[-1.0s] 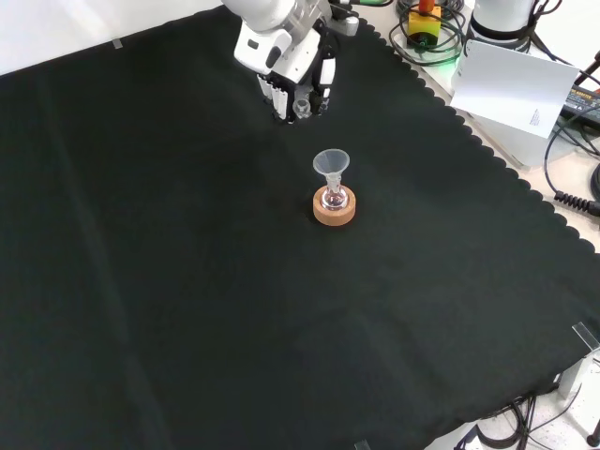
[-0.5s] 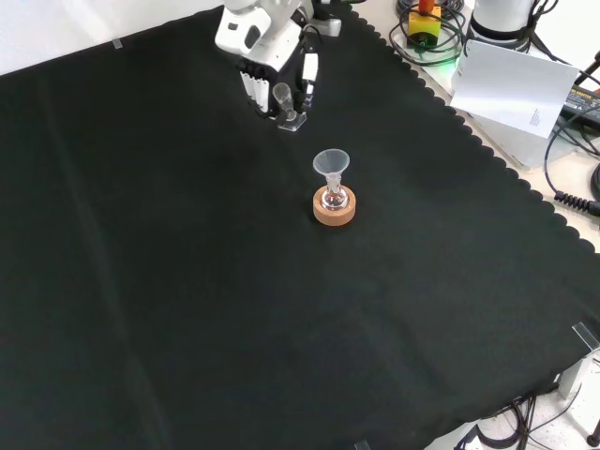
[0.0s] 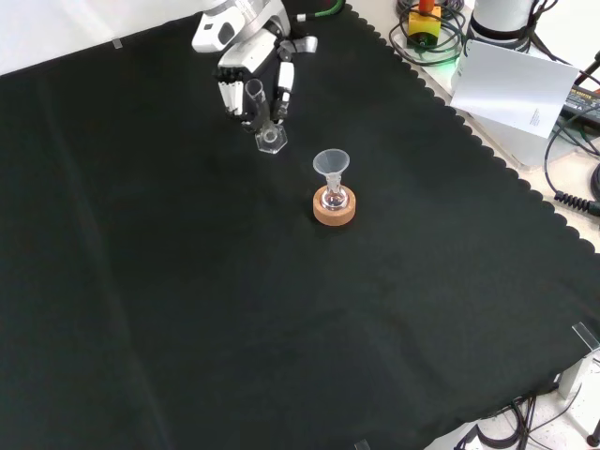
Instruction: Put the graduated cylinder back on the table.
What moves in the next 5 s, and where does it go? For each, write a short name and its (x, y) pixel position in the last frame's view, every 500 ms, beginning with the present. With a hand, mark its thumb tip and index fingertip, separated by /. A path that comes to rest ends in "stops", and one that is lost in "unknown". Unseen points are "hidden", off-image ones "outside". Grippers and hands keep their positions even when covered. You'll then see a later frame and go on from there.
clear graduated cylinder: (263, 117) (250, 135) (246, 151) (244, 162) (239, 165) (237, 169) (236, 172) (236, 172) (235, 173) (231, 175) (230, 176)
five-fingered robot hand: (277, 124)/(257, 127) (263, 139)/(242, 144) (260, 156)/(238, 160) (257, 167)/(235, 168) (253, 170)/(231, 171) (250, 174)/(228, 175) (250, 176)/(228, 177) (251, 176)/(225, 179) (252, 174)/(217, 180) (255, 169)/(204, 179) (254, 147)/(192, 153)

